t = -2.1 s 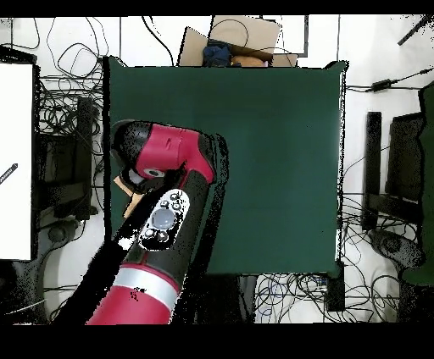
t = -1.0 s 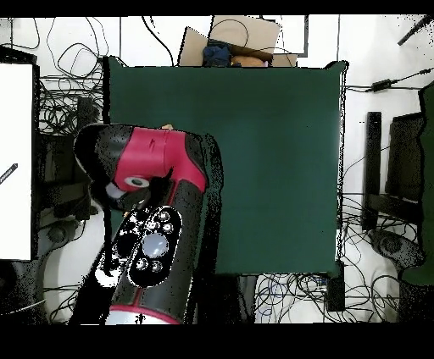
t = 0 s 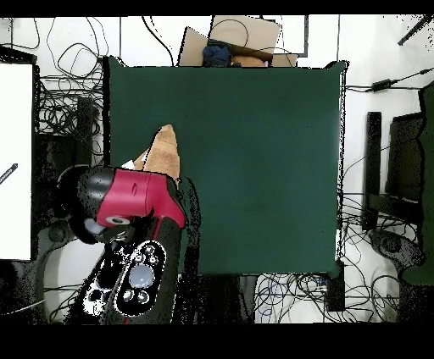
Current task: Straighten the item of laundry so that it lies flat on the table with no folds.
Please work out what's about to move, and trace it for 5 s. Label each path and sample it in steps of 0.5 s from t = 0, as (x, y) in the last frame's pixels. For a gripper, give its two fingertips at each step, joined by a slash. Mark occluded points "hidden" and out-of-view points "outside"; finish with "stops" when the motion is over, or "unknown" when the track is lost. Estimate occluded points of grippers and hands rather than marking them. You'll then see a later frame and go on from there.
gripper: (127, 237)/(139, 245) (120, 245)/(130, 254) (120, 246)/(130, 255) (117, 252)/(127, 260) (126, 241)/(135, 248) (127, 239)/(136, 247) (127, 239)/(135, 247) (127, 239)/(135, 248) (126, 239)/(134, 248) (125, 239)/(132, 248) (124, 239)/(130, 248)

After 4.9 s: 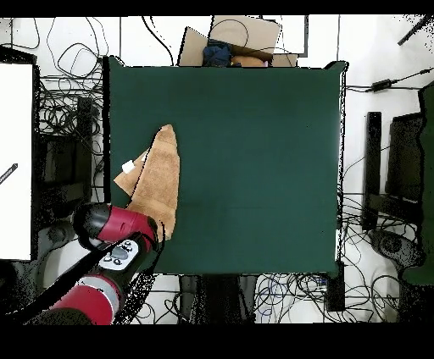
gripper: (124, 239)/(131, 248) (120, 238)/(126, 248) (113, 234)/(118, 244) (104, 223)/(110, 233) (101, 218)/(106, 228) (98, 217)/(104, 227) (95, 218)/(101, 228) (95, 217)/(101, 227) (94, 216)/(100, 226) (97, 216)/(103, 225) (110, 215)/(116, 224)

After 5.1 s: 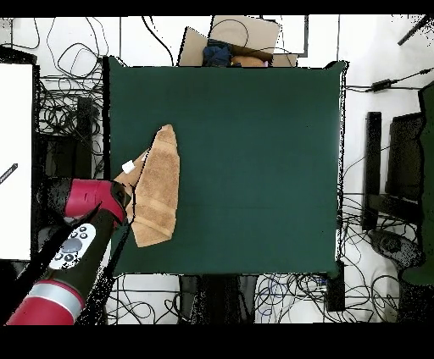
tan towel: (153, 188) (153, 188) (153, 188) (153, 188) (153, 188) (154, 188) (155, 187) (156, 186) (167, 172) (170, 169) (170, 169)
gripper: (112, 215)/(118, 224) (122, 214)/(128, 223) (127, 214)/(133, 223) (128, 214)/(134, 223) (134, 211)/(141, 220) (138, 212)/(141, 216) (140, 214)/(141, 214) (141, 212)/(141, 212) (152, 199)/(152, 199) (158, 196)/(158, 197) (156, 195)/(156, 195)

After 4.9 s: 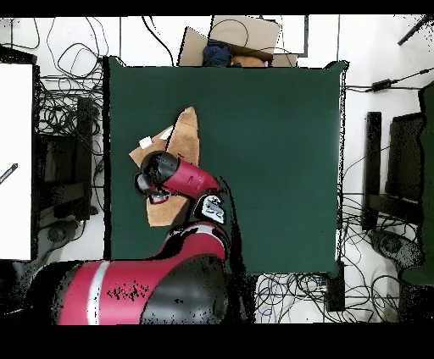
tan towel: (170, 169) (170, 169) (170, 169) (169, 169) (169, 170) (168, 171) (165, 175) (159, 184) stops
gripper: (156, 195)/(156, 196) (155, 195)/(155, 196) (154, 195)/(154, 196) (153, 196)/(153, 196) (153, 197)/(153, 198) (153, 199)/(153, 199) (148, 203)/(149, 204) (143, 213)/(143, 213) stops

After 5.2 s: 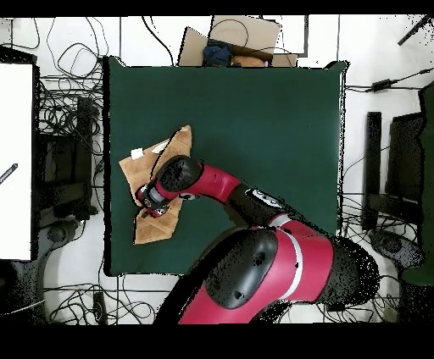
gripper: (140, 213)/(141, 213) (140, 214)/(140, 214) (136, 216)/(142, 222) (133, 220)/(142, 229) (133, 220)/(142, 230) (133, 221)/(142, 230) (133, 219)/(142, 228) (132, 218)/(141, 227) (132, 218)/(141, 227) (131, 219)/(140, 228) (130, 223)/(139, 231)

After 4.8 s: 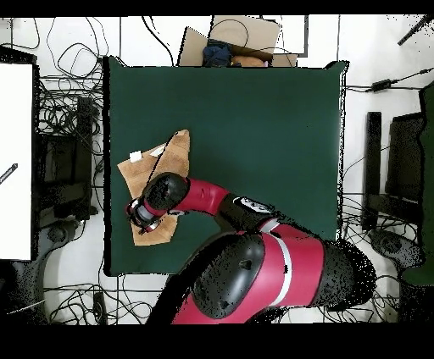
gripper: (130, 221)/(139, 230) (129, 225)/(139, 233) (135, 225)/(144, 232) (135, 220)/(145, 228) (135, 219)/(145, 227) (136, 216)/(146, 224) (135, 215)/(145, 222) (132, 214)/(142, 221) (136, 212)/(146, 219) (139, 210)/(149, 218) (140, 210)/(150, 217)

